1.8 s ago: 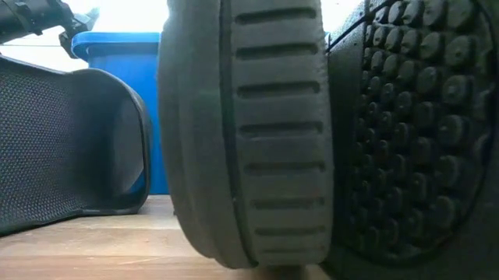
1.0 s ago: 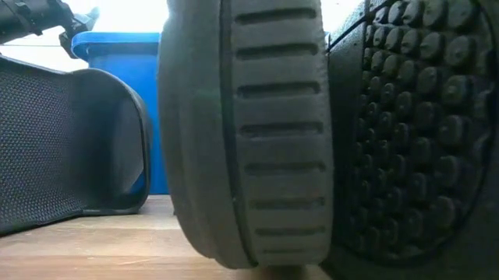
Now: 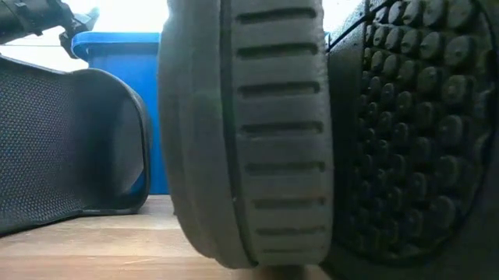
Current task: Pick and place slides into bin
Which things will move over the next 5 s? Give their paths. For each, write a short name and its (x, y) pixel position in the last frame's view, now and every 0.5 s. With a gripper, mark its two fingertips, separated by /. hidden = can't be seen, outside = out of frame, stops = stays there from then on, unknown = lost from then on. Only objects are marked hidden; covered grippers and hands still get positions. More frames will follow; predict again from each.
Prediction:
left gripper: (98, 7)/(95, 9) (106, 14)/(102, 16) (113, 21)/(110, 23) (117, 25)/(114, 27) outside outside outside outside outside outside outside

